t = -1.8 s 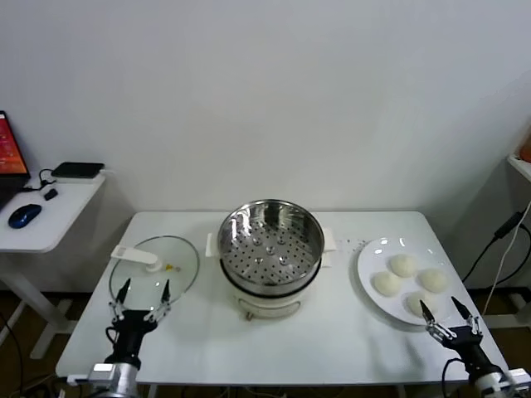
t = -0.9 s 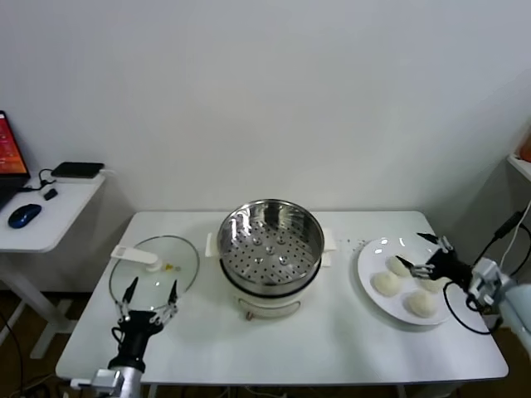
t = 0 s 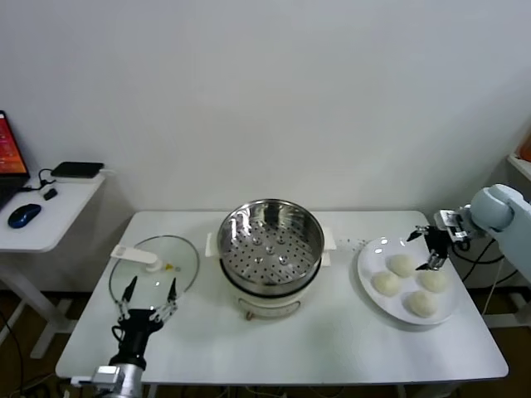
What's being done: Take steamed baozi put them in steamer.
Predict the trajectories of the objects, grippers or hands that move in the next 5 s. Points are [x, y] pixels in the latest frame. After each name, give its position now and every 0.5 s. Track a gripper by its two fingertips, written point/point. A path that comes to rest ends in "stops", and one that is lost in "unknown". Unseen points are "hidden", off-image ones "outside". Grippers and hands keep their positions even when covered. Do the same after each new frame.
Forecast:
white baozi: [402, 265] [402, 265] [402, 265] [402, 265] [401, 265] [400, 259] [390, 232] [349, 203] [313, 192] [297, 204] [280, 217]
robot's left gripper: [136, 274]/[173, 276] [132, 274]/[170, 275] [128, 276]/[166, 277] [128, 278]/[166, 279] [127, 279]/[165, 280] [127, 280]/[165, 281] [127, 281]/[165, 282] [126, 281]/[165, 281] [122, 281]/[162, 281] stops
robot's right gripper: [410, 240]/[418, 269] [404, 243]/[414, 269] [398, 247]/[409, 273] [399, 252]/[409, 277] [397, 253]/[405, 275] [396, 250]/[403, 269] [384, 222]/[395, 242] [338, 186]/[356, 203] [286, 186]/[308, 198] [262, 209]/[285, 216] [261, 219]/[284, 225]

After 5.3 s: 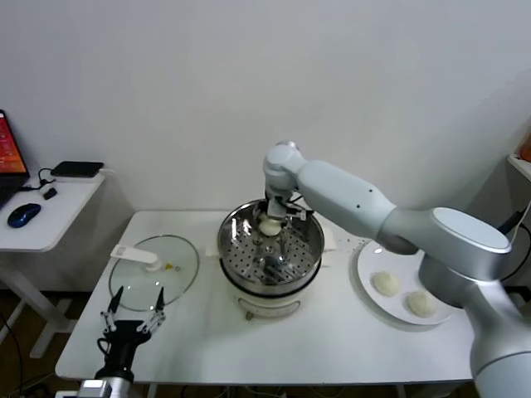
white baozi: [386, 283] [386, 283] [386, 283] [386, 283] [386, 283] [386, 283] [386, 283] [385, 279] [383, 270] [381, 262] [363, 248]
robot's left gripper: [121, 284]/[161, 284] [121, 284]/[160, 285] [122, 284]/[161, 284] [126, 280]/[165, 281] [131, 281]/[170, 282] [132, 283]/[171, 285] stops
robot's right gripper: [260, 222]/[283, 227] [255, 223]/[283, 229] [265, 211]/[294, 219] [327, 195]/[349, 218] [389, 225]/[402, 253] [392, 252]/[403, 279] [385, 264]/[394, 291] [383, 268]/[392, 294] [383, 272]/[391, 295] [384, 268]/[391, 289] [366, 226]/[371, 247]

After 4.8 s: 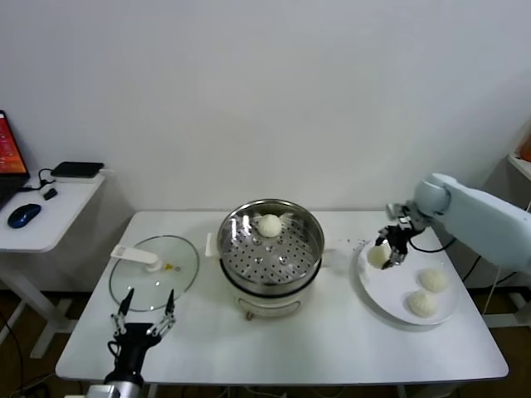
white baozi: [380, 256] [336, 236] [293, 215] [258, 213] [243, 233] [241, 245] stops
robot's left gripper: [132, 286]/[171, 287] [132, 282]/[172, 283] [131, 280]/[171, 281] [125, 279]/[166, 280] [124, 278]/[165, 279] [125, 278]/[165, 279] [124, 279]/[165, 279] [128, 277]/[169, 278] [129, 277]/[169, 278] [131, 280]/[171, 282] [131, 283]/[171, 285]
robot's right gripper: [377, 246]/[383, 267] [346, 198]/[348, 218] [294, 182]/[297, 202] [256, 203]/[260, 223] [240, 224]/[244, 243] [239, 233]/[243, 253] [239, 229]/[246, 254] [269, 213]/[279, 238] [351, 211]/[367, 238] [406, 244]/[425, 272] [418, 272]/[437, 300]

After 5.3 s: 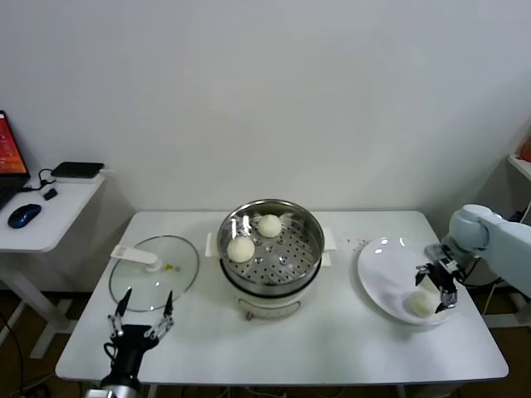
white baozi: [422, 303] [422, 303] [421, 302] [414, 290] [384, 242] [333, 211] [287, 230] [268, 258] [264, 270] stops
robot's right gripper: [418, 283]/[437, 311] [416, 289]/[434, 317] [417, 291]/[431, 315] [413, 286]/[427, 309] [381, 239]/[402, 257] [328, 196]/[355, 207] [270, 222]/[299, 226] [254, 255]/[282, 255] [253, 268]/[280, 268] [247, 271]/[279, 271] [254, 256]/[288, 259]

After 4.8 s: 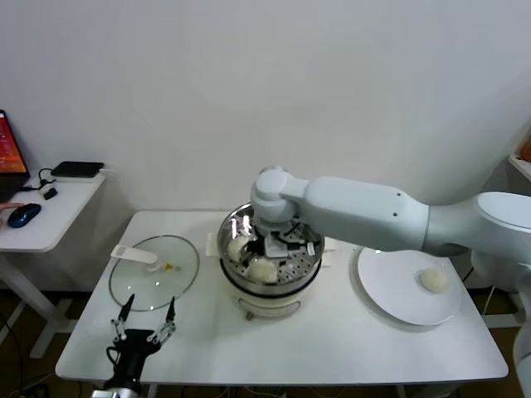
white baozi: [433, 279] [433, 279] [433, 279] [433, 279] [433, 279] [433, 279] [433, 279] [433, 279] [427, 270] [402, 232] [356, 199]
robot's left gripper: [133, 291]/[172, 293] [135, 291]/[174, 293] [141, 285]/[179, 289] [140, 282]/[179, 286] [140, 285]/[179, 288] [140, 288]/[179, 291] [140, 289]/[179, 293] [141, 290]/[179, 293] [141, 290]/[179, 293] [140, 288]/[179, 290] [141, 284]/[180, 287]
robot's right gripper: [247, 267]/[280, 267] [283, 231]/[316, 242] [358, 204]/[379, 230] [420, 223]/[431, 250] [435, 254]/[447, 281] [438, 260]/[449, 287] [431, 264]/[441, 291] [429, 267]/[438, 293] [429, 268]/[437, 289] [409, 235]/[413, 255] [364, 189]/[366, 208]

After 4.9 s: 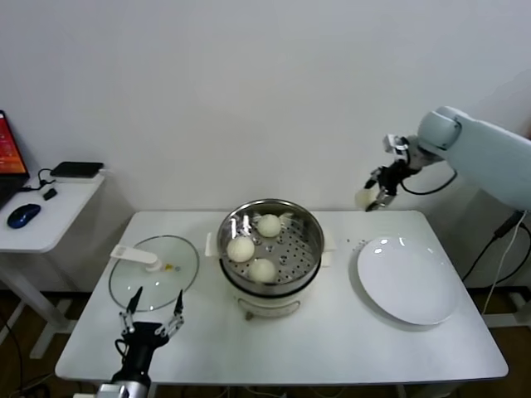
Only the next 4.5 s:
white baozi: [367, 199] [314, 199] [299, 224] [300, 241] [300, 247] stops
robot's right gripper: [374, 195]/[377, 215] [322, 187]/[324, 207] [298, 210]/[301, 231] [299, 230]/[302, 250] [299, 234]/[302, 254] [297, 230]/[301, 255] [305, 212]/[310, 238] [330, 184]/[330, 212] [353, 166]/[338, 191] [375, 178]/[349, 193]

